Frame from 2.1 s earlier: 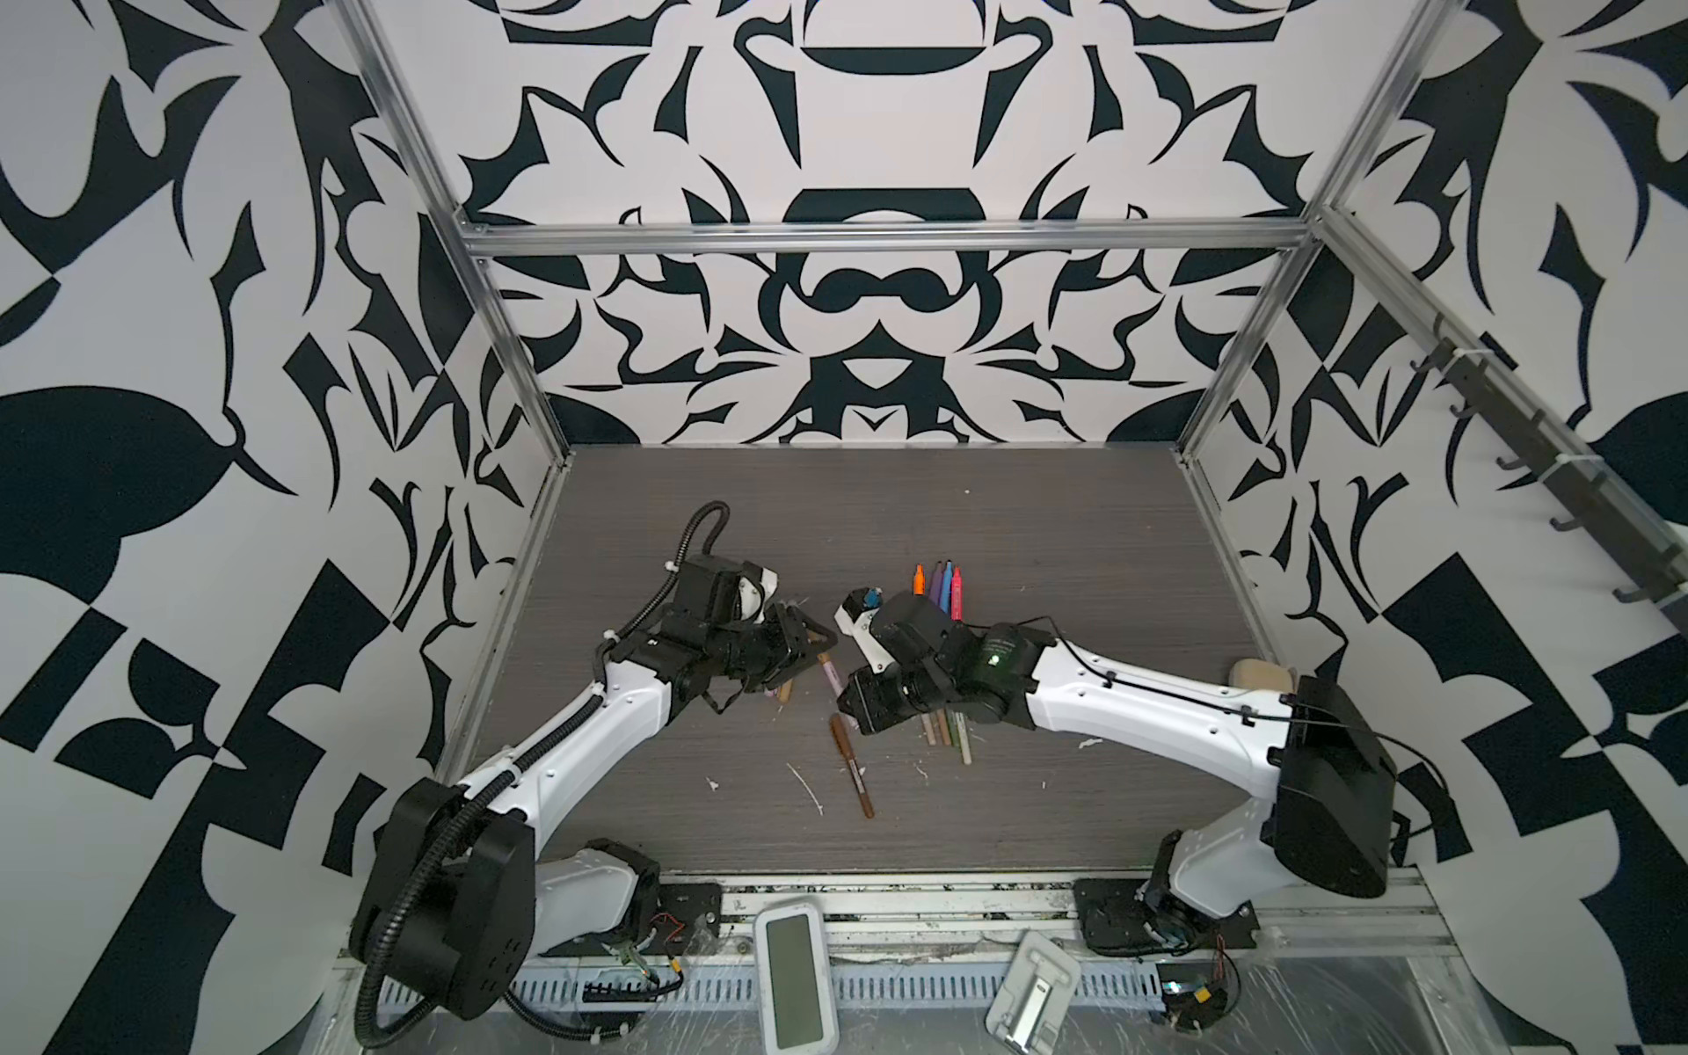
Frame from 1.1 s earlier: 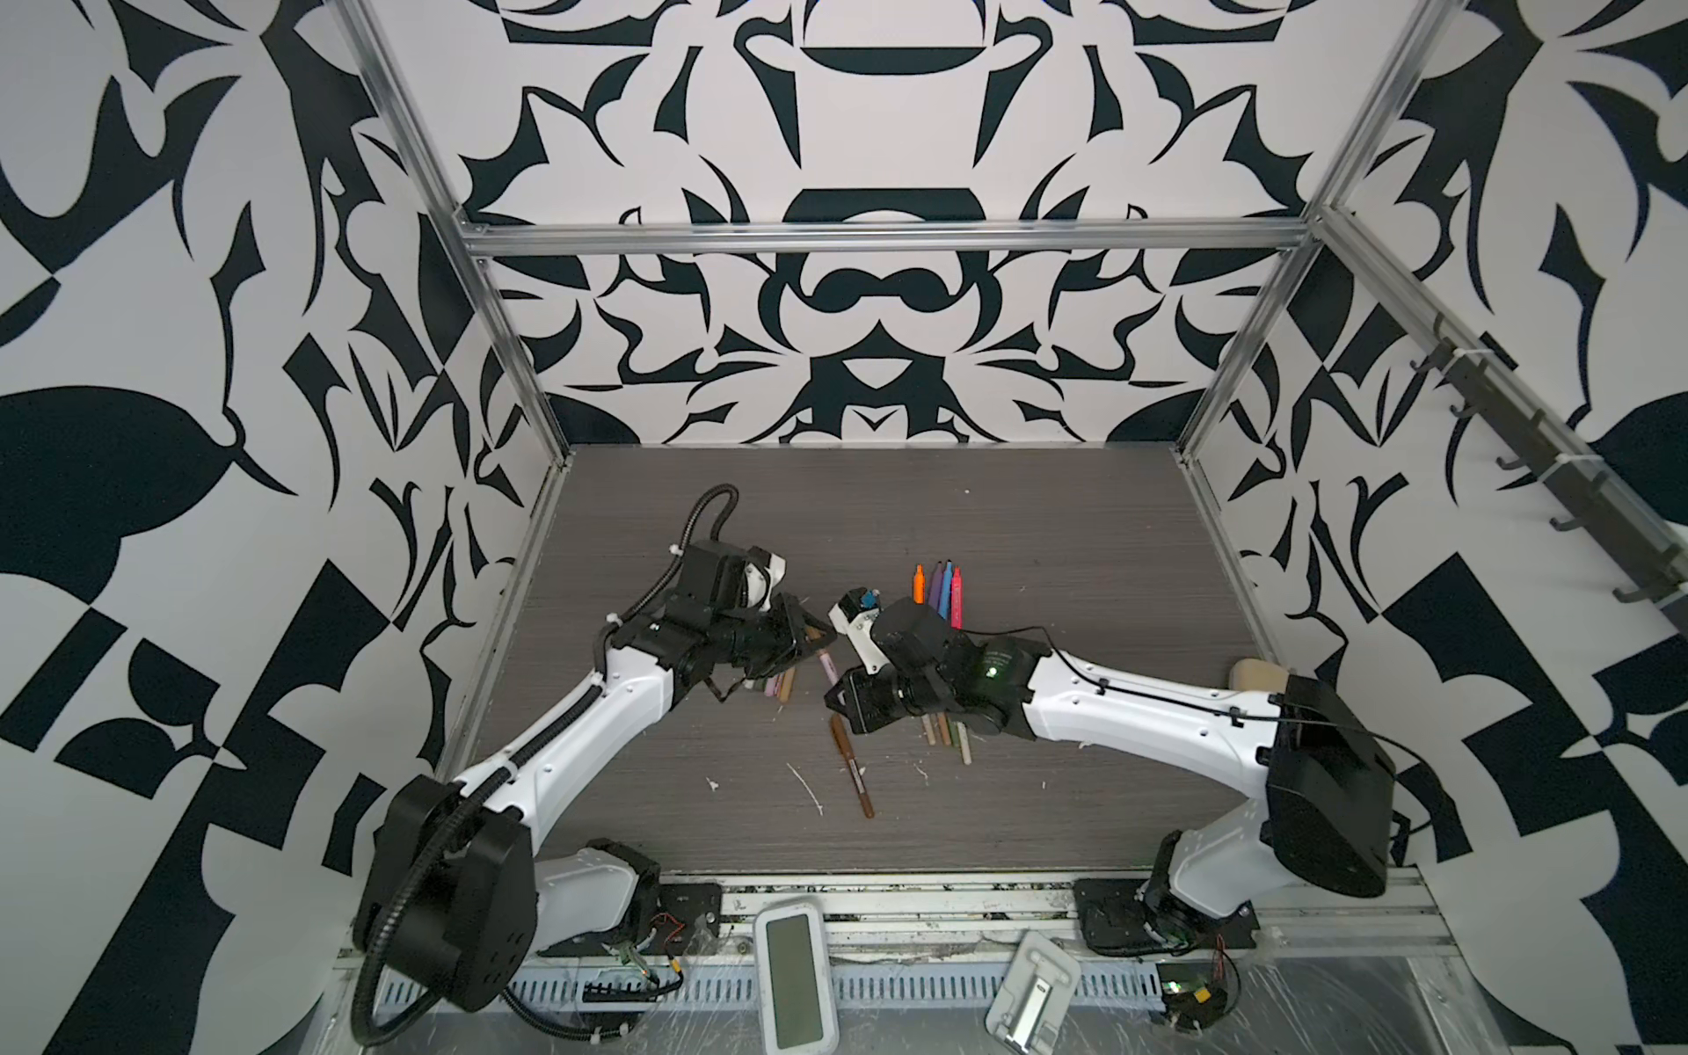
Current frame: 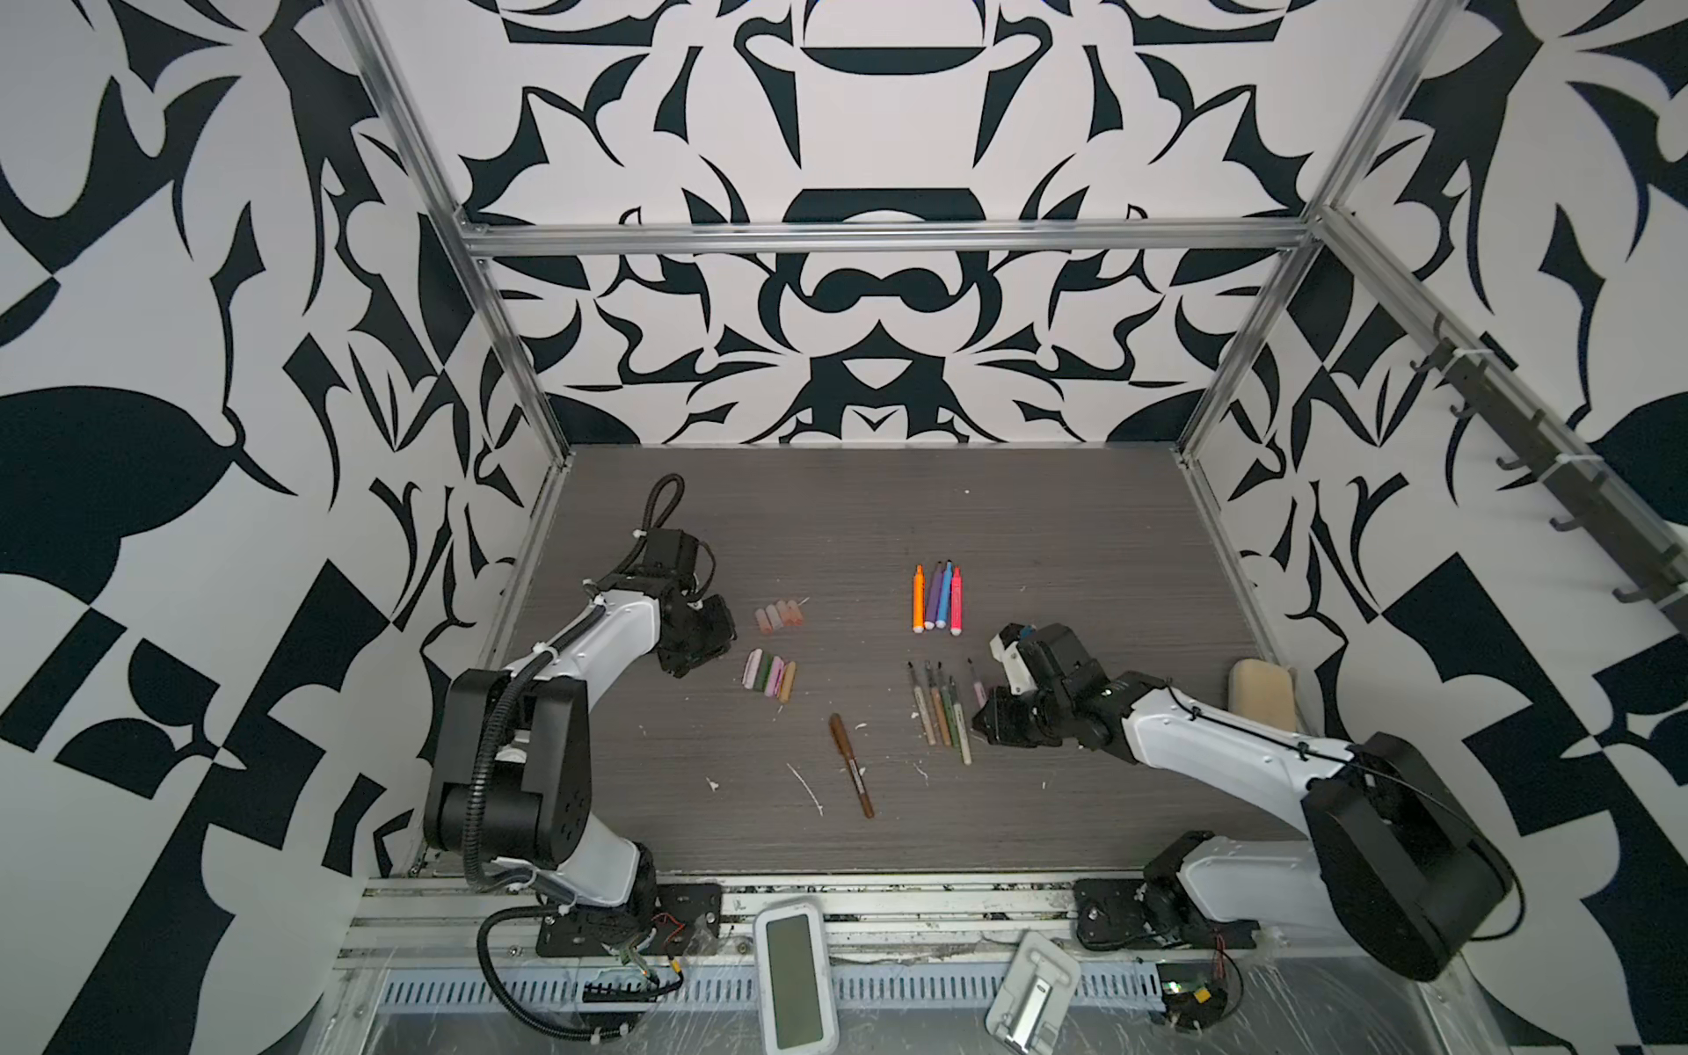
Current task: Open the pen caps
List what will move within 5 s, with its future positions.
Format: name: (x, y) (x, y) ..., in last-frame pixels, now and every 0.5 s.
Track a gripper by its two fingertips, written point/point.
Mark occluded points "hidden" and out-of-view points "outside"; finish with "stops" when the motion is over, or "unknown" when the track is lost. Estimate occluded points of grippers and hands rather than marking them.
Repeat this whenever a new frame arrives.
brown pen: (854, 770) (854, 770) (854, 770) (854, 770) (854, 770) (854, 770) (854, 770) hidden (866, 712) (888, 697) (892, 699)
brown pen cap: (839, 733) (839, 733) (839, 733) (839, 733) (839, 733) (839, 733) (839, 733) hidden (848, 673) (872, 655) (877, 657)
robot's left gripper: (720, 649)/(727, 645) (719, 661)/(726, 657) (728, 665)/(735, 662) (735, 661)/(743, 657) (724, 664)/(749, 650) (715, 607)/(739, 595) (677, 629)/(712, 622) (677, 634)/(717, 626) (777, 676)/(805, 658) (857, 649)/(884, 632) (889, 646)/(895, 642)
robot's right gripper: (974, 724)/(979, 724) (962, 727)/(987, 730) (969, 719)/(995, 722) (976, 728)/(1003, 731) (977, 728)/(1003, 731) (926, 758)/(951, 750) (858, 790)/(880, 777) (866, 782)/(870, 780) (865, 715)/(869, 714) (893, 712)/(896, 712) (893, 711)/(896, 711)

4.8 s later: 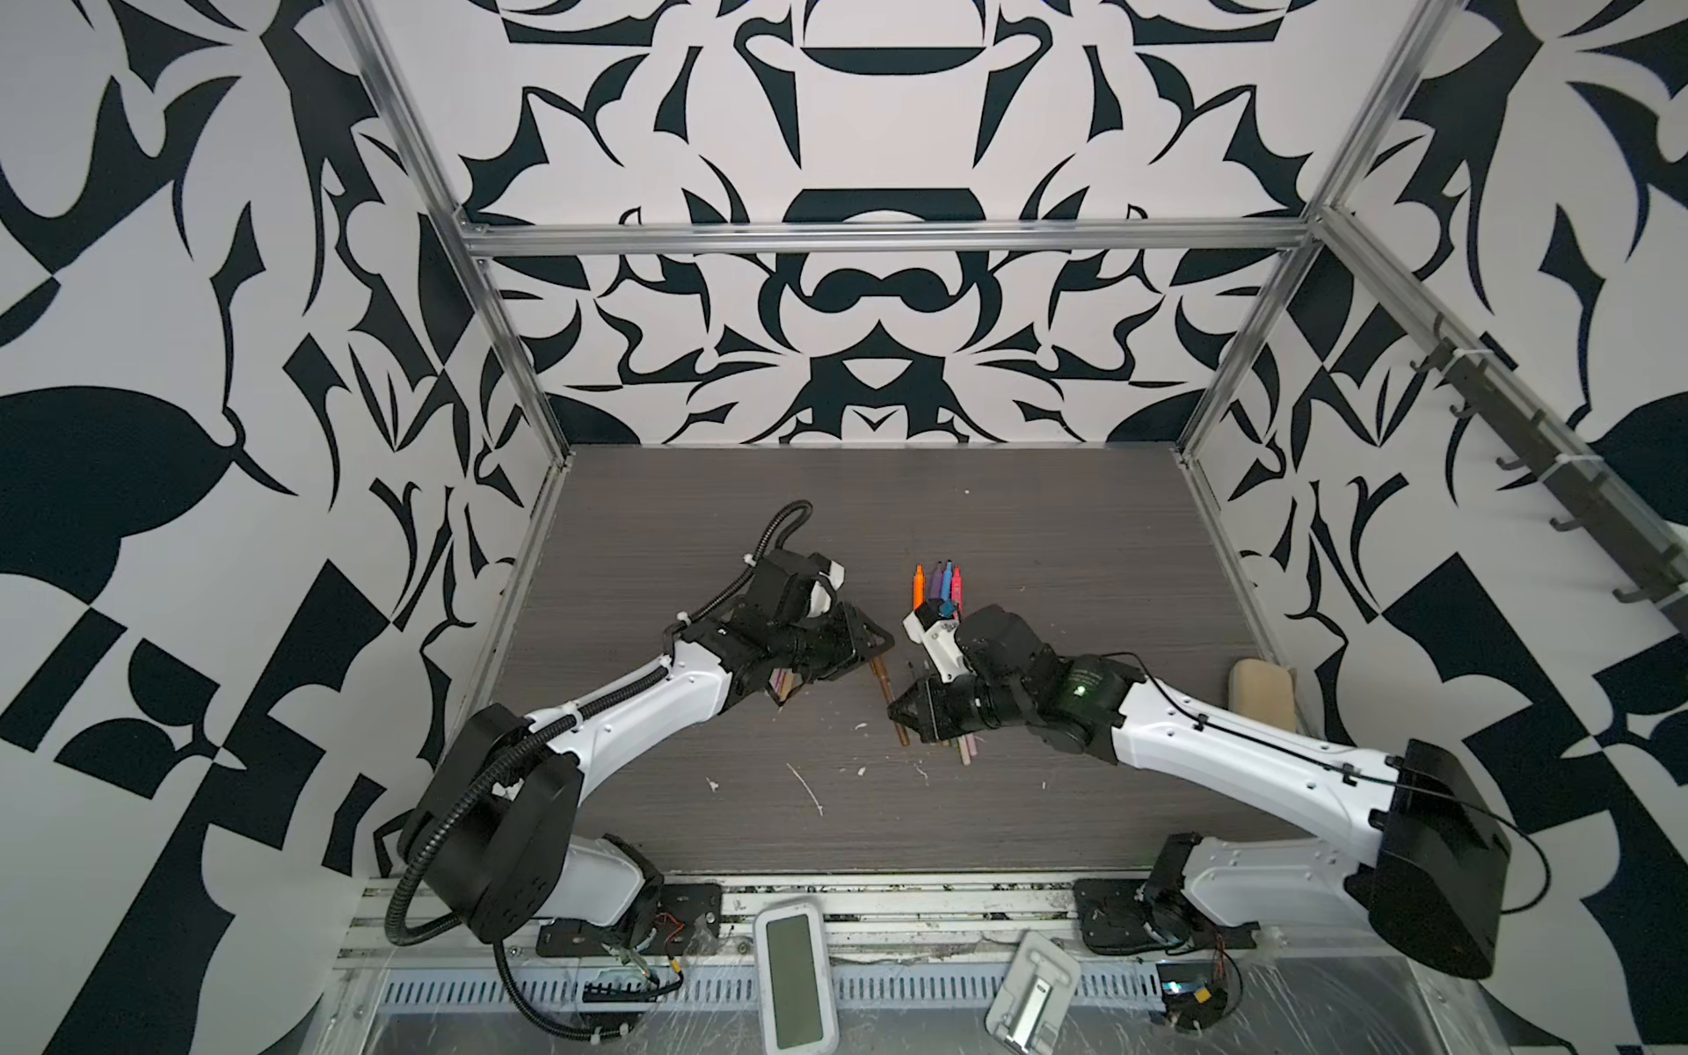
brown pen: (891, 699) (894, 699) (890, 694) (935, 751) (976, 739) (1014, 717) stops
brown pen cap: (876, 657) (878, 657) (876, 652) (798, 553) (750, 581) (712, 629) (705, 647) (723, 658) stops
robot's left gripper: (879, 650)/(893, 641) (891, 645)/(897, 641) (888, 645)/(895, 641) (787, 518)/(792, 512) (735, 594)/(740, 588) (714, 620)/(720, 614) (705, 639)/(711, 633) (721, 660)/(729, 654) (719, 661)/(736, 652) stops
robot's right gripper: (891, 712)/(894, 711) (892, 708)/(903, 706) (888, 705)/(892, 704) (925, 781)/(929, 781) (988, 700)/(991, 701) (1007, 722)/(1011, 722) stops

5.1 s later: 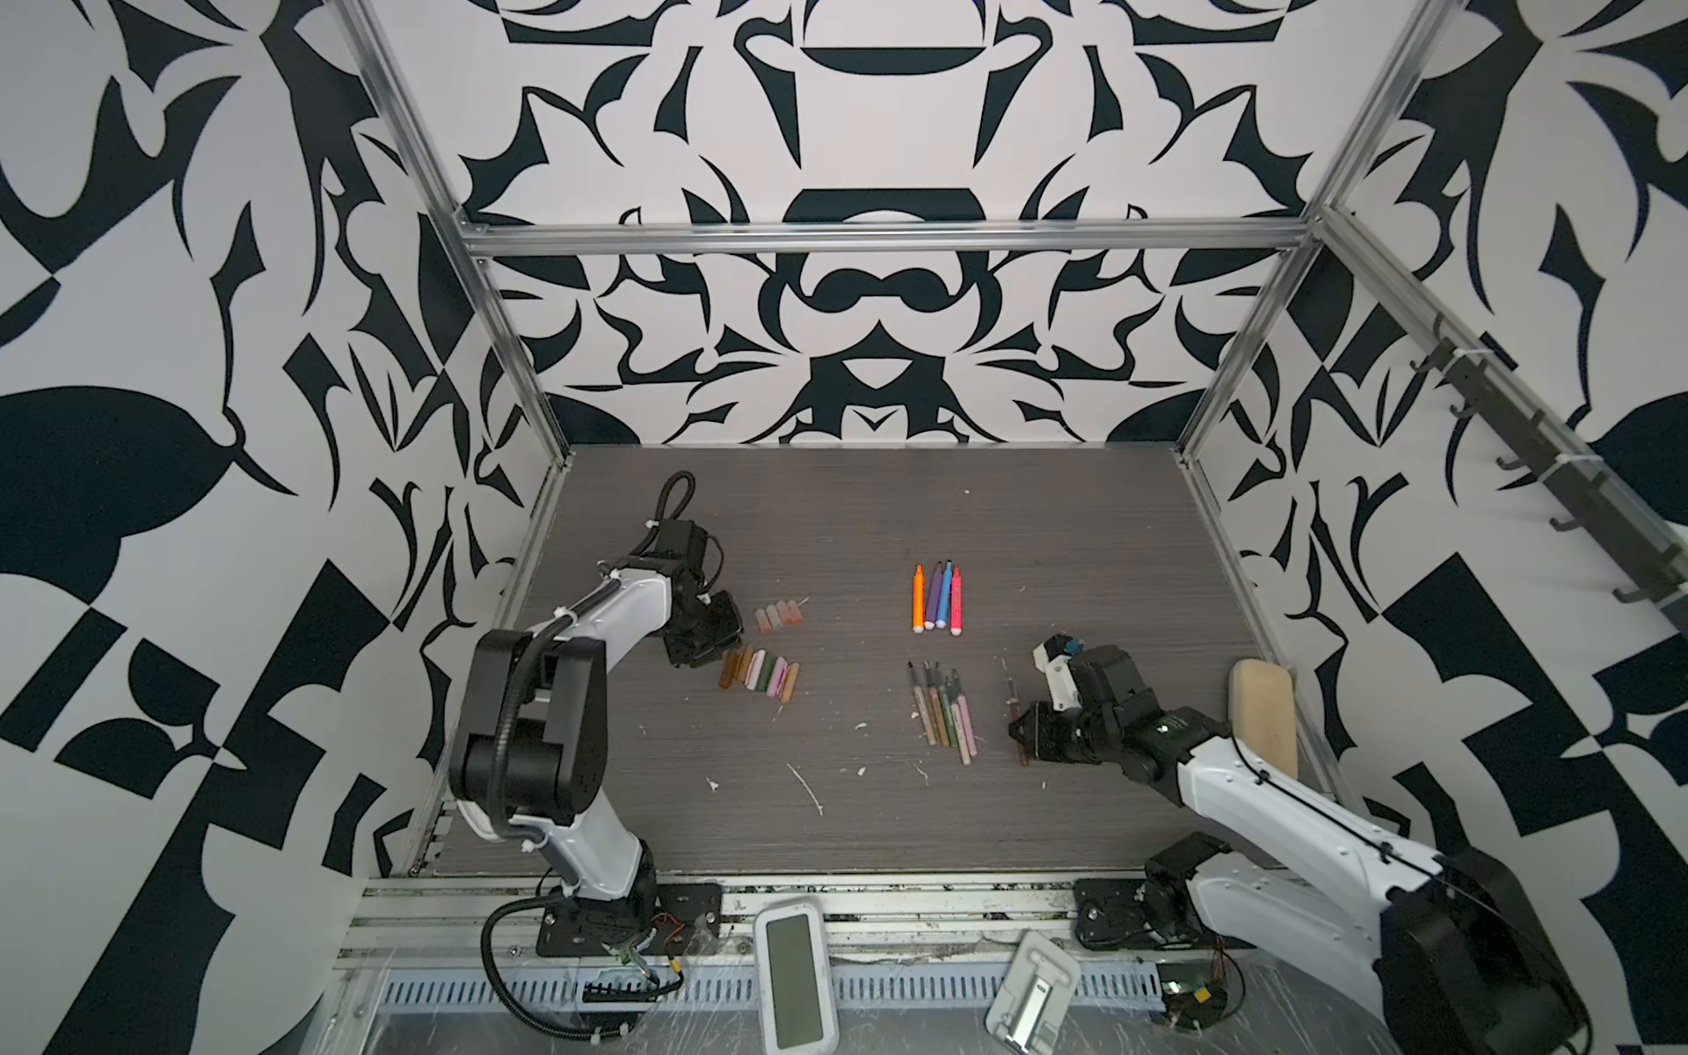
brown pen: (1016, 717) (994, 723) (985, 719) stops
robot's left gripper: (721, 653)/(740, 642) (691, 583)/(716, 574) (681, 640)/(706, 632) (684, 639)/(709, 631) (663, 642)/(702, 628) (614, 643)/(682, 623) (612, 611)/(680, 593) (613, 623)/(683, 613) (601, 587)/(667, 574) (604, 596)/(669, 583) unknown
robot's right gripper: (1010, 731)/(1015, 731) (989, 735)/(993, 736) (976, 721)/(980, 722) (972, 714)/(987, 717) (986, 700)/(1001, 702) (1062, 612)/(1100, 611) (1096, 649)/(1153, 652) (1053, 652)/(1112, 643) (1059, 614)/(1127, 612) (1069, 598)/(1134, 599) unknown

